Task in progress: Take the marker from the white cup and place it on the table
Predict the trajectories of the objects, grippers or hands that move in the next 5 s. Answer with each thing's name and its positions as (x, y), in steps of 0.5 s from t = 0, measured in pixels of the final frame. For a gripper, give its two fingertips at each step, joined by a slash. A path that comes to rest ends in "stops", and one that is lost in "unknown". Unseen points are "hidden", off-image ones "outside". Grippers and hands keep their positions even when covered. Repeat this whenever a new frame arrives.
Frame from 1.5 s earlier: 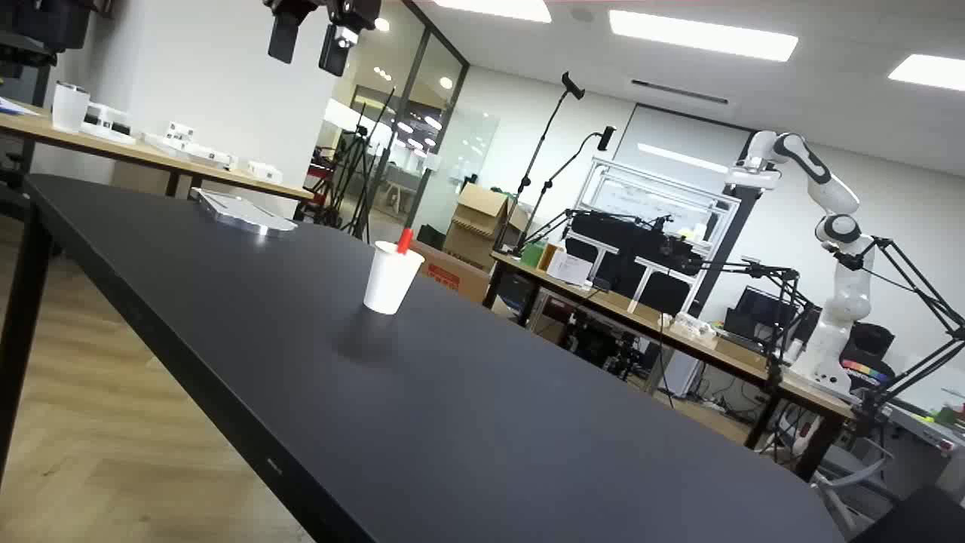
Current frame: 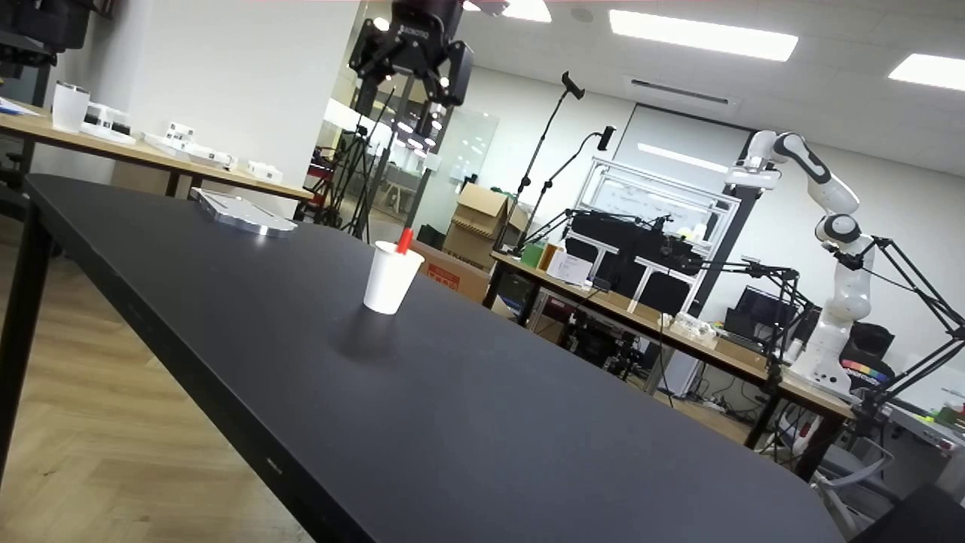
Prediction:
red and white marker: (394, 268) (394, 268) (394, 268) (394, 268) (394, 268) (394, 268) (396, 264) (404, 248) (412, 232) (428, 207) (465, 186)
gripper: (422, 135)/(366, 116) (458, 176)/(402, 160) (443, 193)/(394, 176) (446, 194)/(397, 177) (450, 221)/(403, 206) (440, 243)/(396, 227) (430, 247)/(398, 235) (413, 245)/(403, 241) (413, 232)/(404, 228) (437, 190)/(428, 186) (483, 154)/(473, 150)

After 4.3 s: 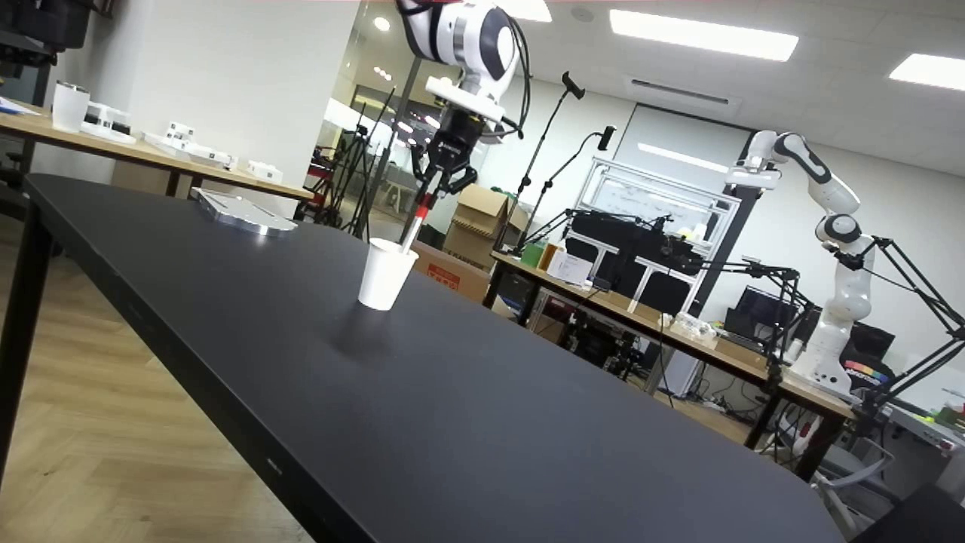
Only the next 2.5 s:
red and white marker: (418, 222) (451, 181) (495, 198) (473, 283) (448, 347) (447, 379)
gripper: (429, 207)/(419, 203) (464, 158)/(454, 155) (515, 173)/(504, 168) (515, 257)/(504, 248) (479, 332)/(470, 321) (493, 365)/(483, 355)

